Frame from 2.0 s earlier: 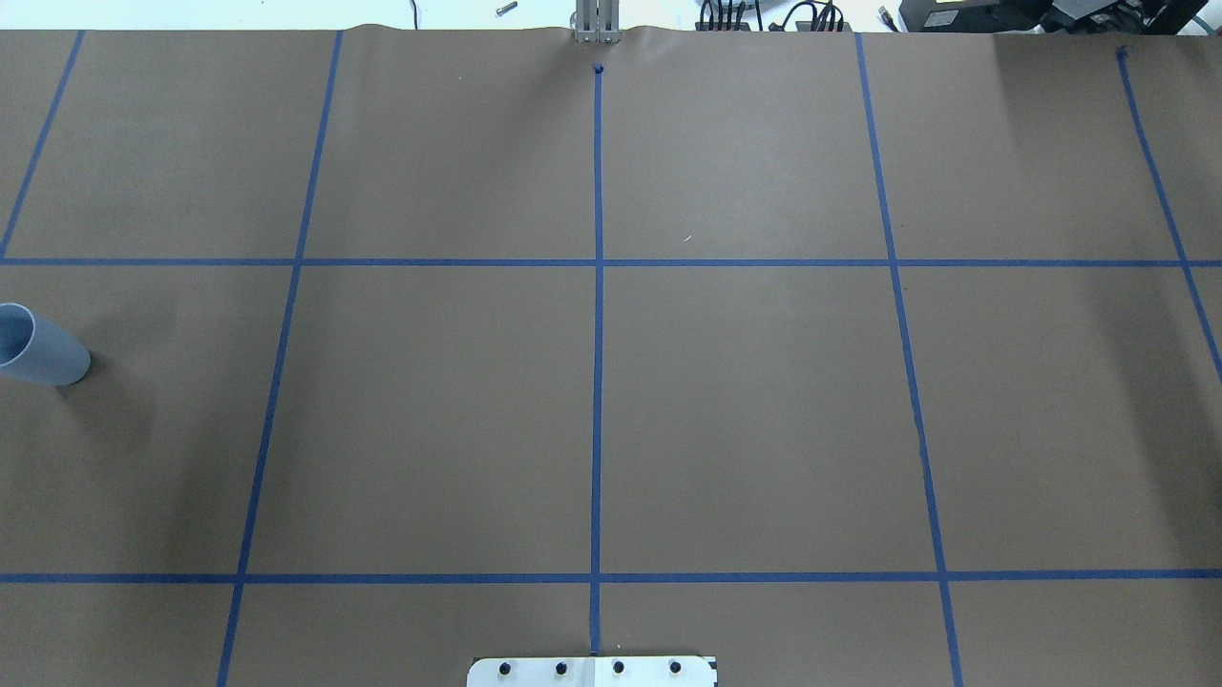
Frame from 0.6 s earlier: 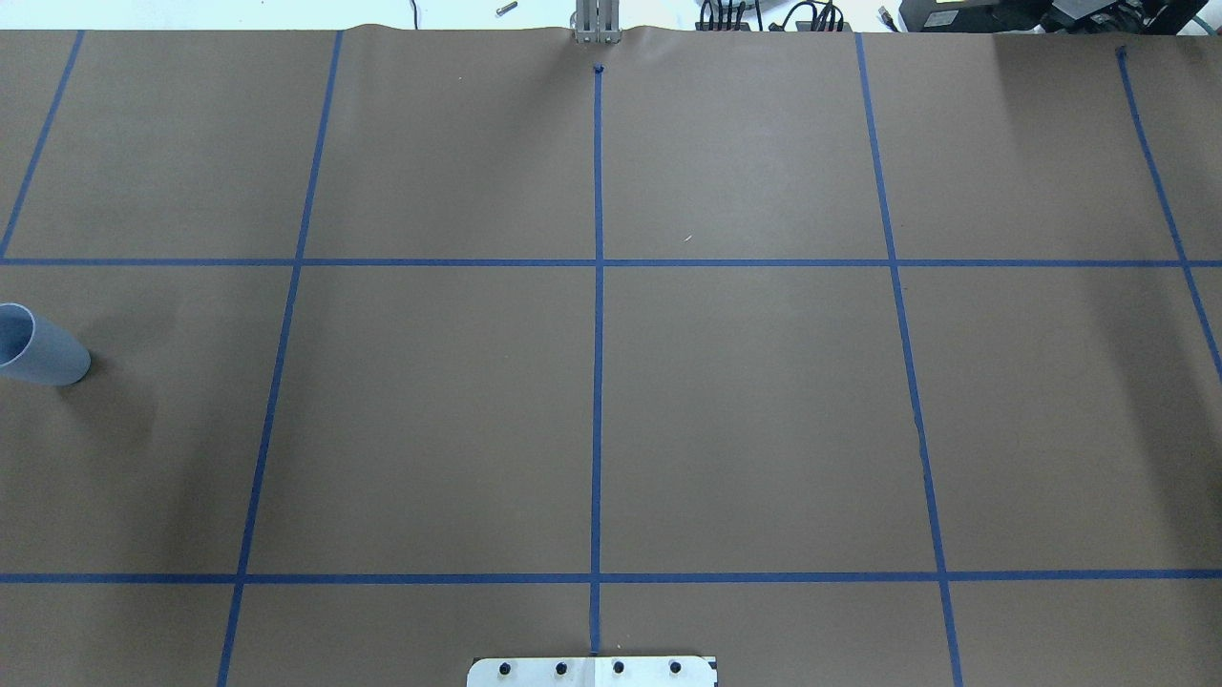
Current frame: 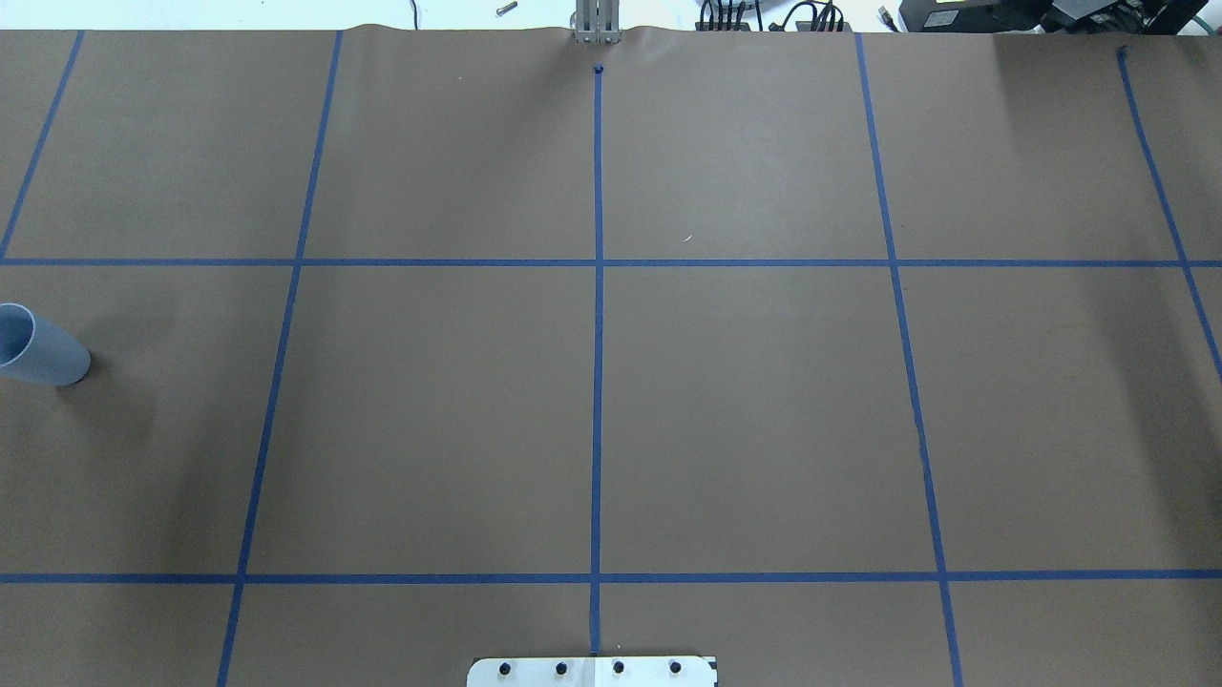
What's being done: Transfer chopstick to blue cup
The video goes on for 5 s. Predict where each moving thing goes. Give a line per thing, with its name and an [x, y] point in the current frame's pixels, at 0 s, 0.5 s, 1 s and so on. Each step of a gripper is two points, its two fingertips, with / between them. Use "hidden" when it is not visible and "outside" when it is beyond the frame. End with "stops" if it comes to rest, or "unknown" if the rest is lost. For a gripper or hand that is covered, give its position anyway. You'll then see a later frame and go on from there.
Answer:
blue cup: [40, 345] [40, 345] [40, 345] [40, 345] [40, 345] [40, 345] [40, 345] [50, 328] [125, 248] [361, 194] [574, 216]
robot's left gripper: outside outside outside outside outside outside/[6, 329] outside/[26, 341] [10, 336]/[16, 336] [73, 245]/[77, 245] [340, 207]/[344, 206] [554, 231]/[557, 229]

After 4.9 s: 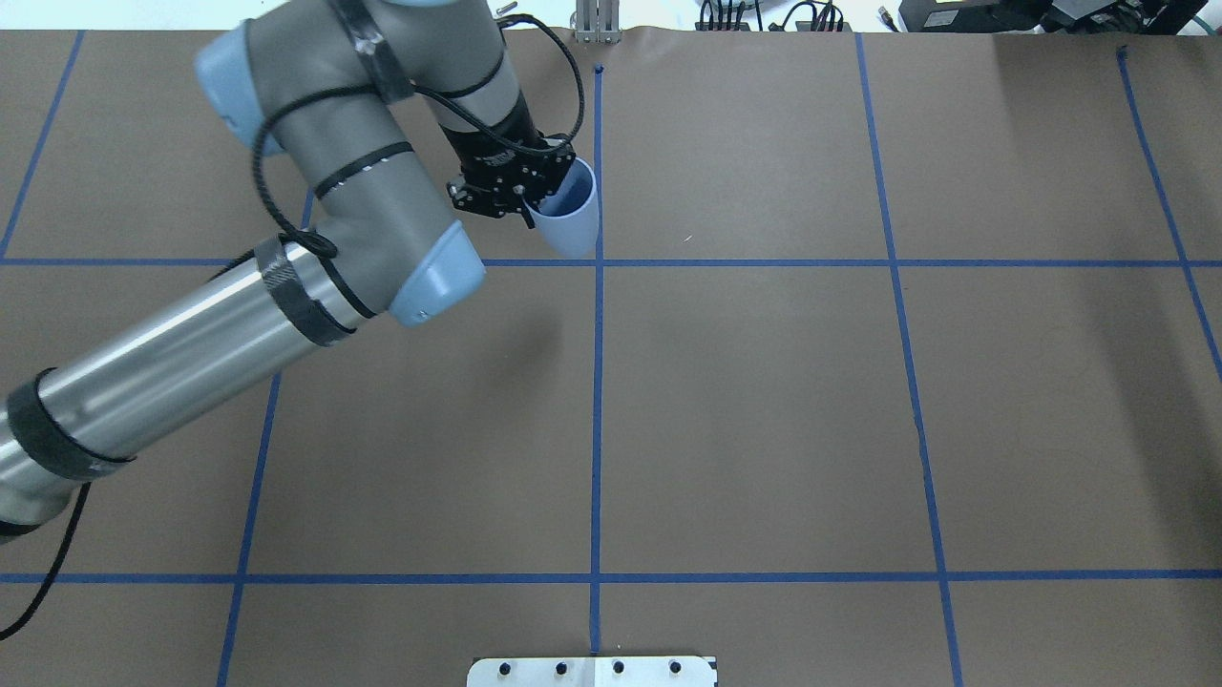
blue cup: [563, 206] [606, 245] [601, 260] [590, 271] stops
robot's left gripper: [526, 221]/[530, 219] [579, 260]/[582, 259] [565, 273]/[568, 272] [554, 281]/[557, 280] [522, 279]/[566, 265] [371, 201]/[451, 186] [321, 181]/[402, 169] stops

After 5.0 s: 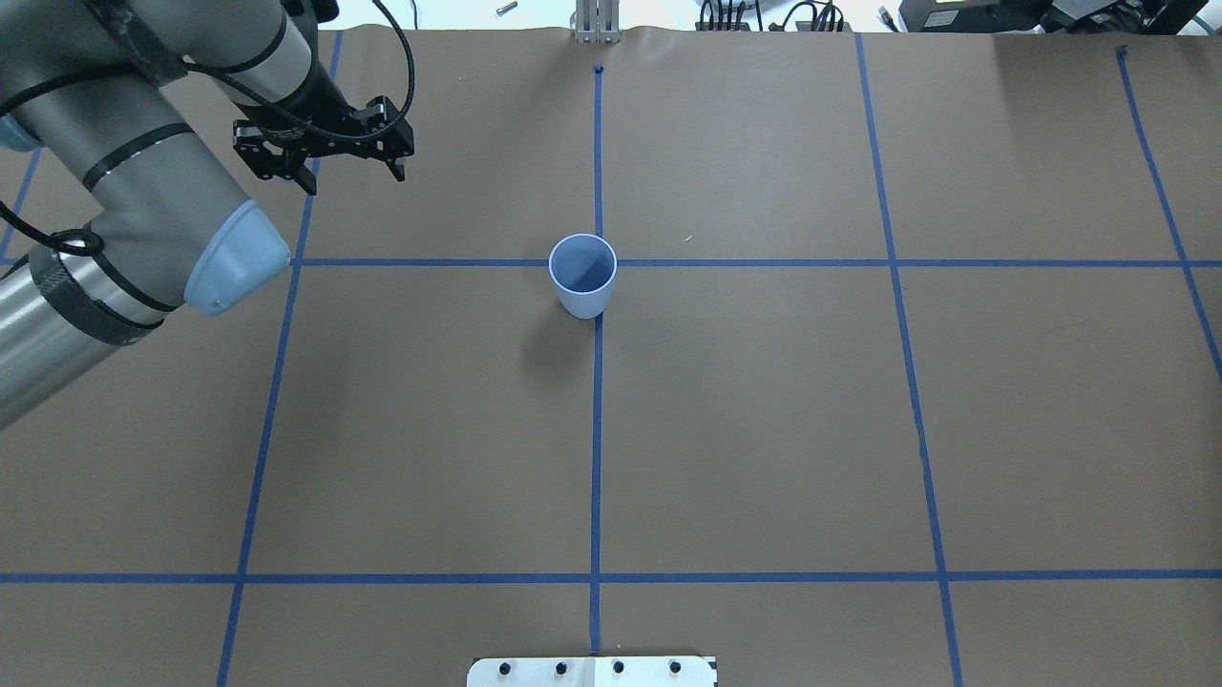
robot's left gripper: [317, 187]/[398, 175] [314, 188]/[394, 175] [305, 191]/[387, 178] [303, 192]/[384, 179] [303, 193]/[384, 180] [302, 193]/[383, 180] [301, 194]/[382, 180] [301, 194]/[382, 181] [298, 201]/[379, 188] [293, 197]/[374, 184] [158, 118]/[243, 116]

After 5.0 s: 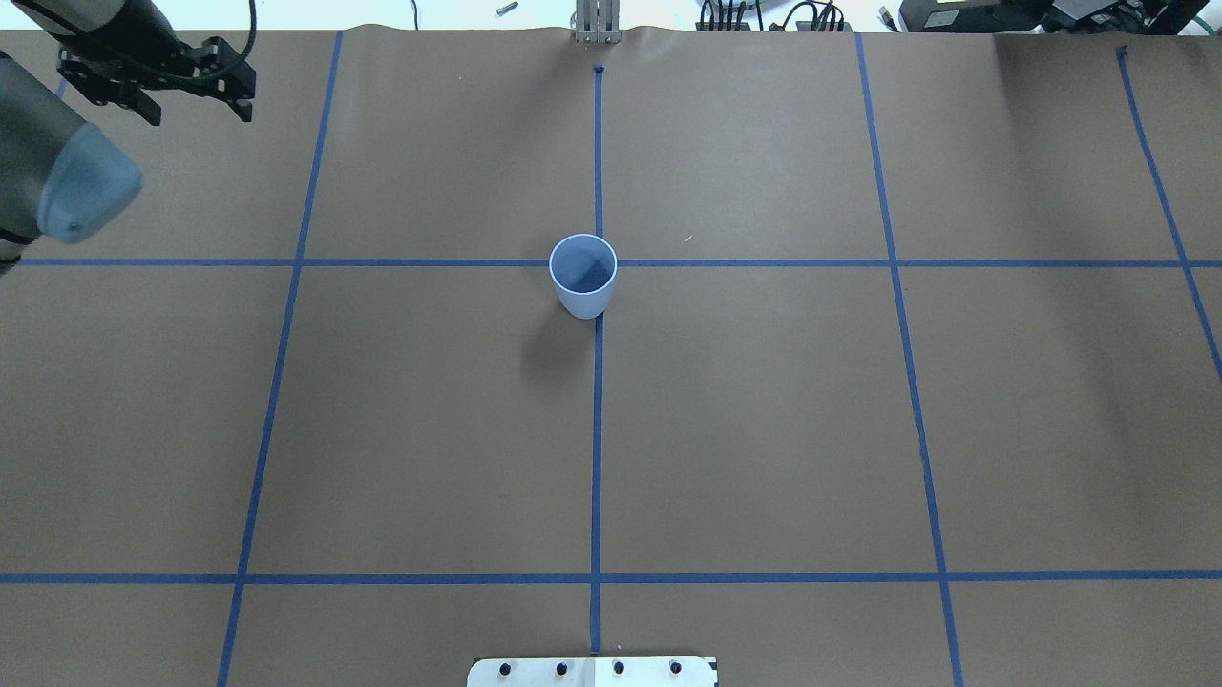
pink chopstick: hidden [997, 44] [811, 87] [659, 181] [615, 193] [591, 206] [582, 222] stops
robot's left gripper: [152, 115]/[237, 113] outside/[49, 106] outside outside outside outside outside outside outside outside outside
robot's right gripper: outside outside outside [664, 107]/[673, 107] [608, 128]/[617, 128] [594, 141]/[603, 140] [580, 163]/[588, 163] [578, 190]/[586, 189] [569, 175]/[619, 172] [652, 83]/[735, 89] [985, 74]/[1064, 73]

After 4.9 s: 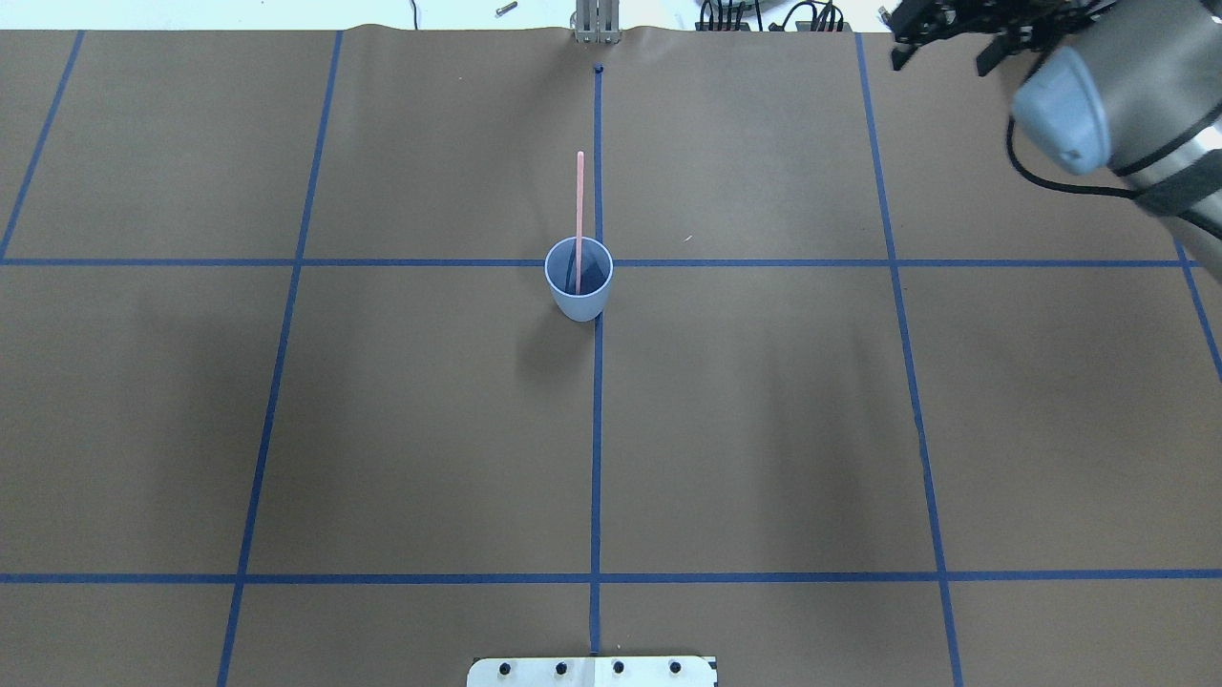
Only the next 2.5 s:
robot's right gripper: [901, 65]/[980, 68] outside outside outside stops

